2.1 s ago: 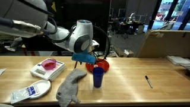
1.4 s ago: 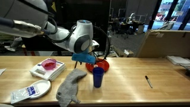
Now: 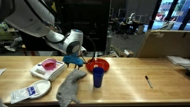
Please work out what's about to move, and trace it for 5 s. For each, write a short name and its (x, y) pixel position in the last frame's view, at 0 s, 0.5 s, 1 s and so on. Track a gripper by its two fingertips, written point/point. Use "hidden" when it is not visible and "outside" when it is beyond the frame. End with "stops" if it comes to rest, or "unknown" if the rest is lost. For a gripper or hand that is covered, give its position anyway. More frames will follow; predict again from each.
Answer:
pink translucent bowl: (49, 64) (49, 64) (49, 64) (49, 64) (49, 64) (49, 64) (49, 65) (48, 66) (48, 67) (50, 67) (60, 66)
gripper: (78, 69)/(68, 67) (76, 67)/(66, 65) (72, 64)/(63, 62) (68, 63)/(58, 61) (64, 62)/(54, 60) (61, 64)/(51, 62) (60, 67)/(49, 65) (58, 68)/(51, 67) (55, 68)/(54, 68) (57, 68)/(56, 68) (68, 66)/(68, 66)

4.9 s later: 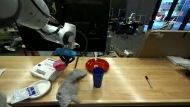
pink translucent bowl: (60, 65) (66, 67) (71, 69) (73, 68) (75, 66) (76, 64) (77, 63) (79, 63) (80, 63) stops
gripper: (67, 66)/(66, 66) (74, 67)/(74, 67) (78, 70)/(77, 70) (79, 69)/(78, 69) (80, 68)/(80, 68) (81, 66)/(81, 66) (82, 65)/(82, 64) (84, 64)/(84, 64) (86, 64)/(85, 64) (86, 64)/(83, 63) (86, 64)/(80, 61)

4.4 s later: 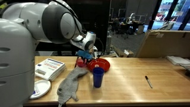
gripper: (86, 64)/(84, 63) (86, 64)/(80, 62) (86, 63)/(78, 61) (85, 63)/(78, 61) (89, 60)/(82, 60) (82, 58)/(74, 59) (74, 59)/(65, 59) (70, 63)/(60, 63) (68, 66)/(58, 66) (65, 67)/(55, 67) (66, 66)/(56, 66)

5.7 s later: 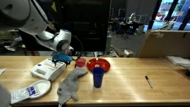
white first aid kit: (48, 70) (47, 70) (46, 70) (45, 71) stops
gripper: (66, 67)/(56, 66) (64, 68)/(56, 67) (61, 67)/(59, 66) (60, 66)/(60, 66) (60, 66)/(60, 66) (60, 64)/(60, 64) (61, 62)/(58, 62) (62, 63)/(54, 62) (63, 65)/(53, 63) (62, 67)/(53, 65) (62, 68)/(53, 66)

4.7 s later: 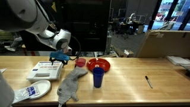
gripper: (62, 67)/(53, 65) (61, 69)/(54, 67) (60, 68)/(55, 67) (58, 65)/(58, 65) (58, 63)/(58, 63) (55, 64)/(55, 64) (50, 64)/(50, 64) (45, 69)/(43, 69) (47, 69)/(41, 70) (44, 68)/(34, 71) (36, 69)/(25, 72)

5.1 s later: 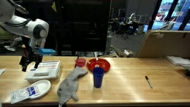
gripper: (35, 69)/(25, 72) (36, 72)/(25, 76) (36, 72)/(25, 76) (34, 72)/(23, 76) (32, 71)/(22, 75) (33, 72)/(23, 78) (36, 75)/(27, 81) (36, 76)/(27, 82) (38, 75)/(30, 82) (37, 77)/(28, 84) (37, 76)/(28, 84)

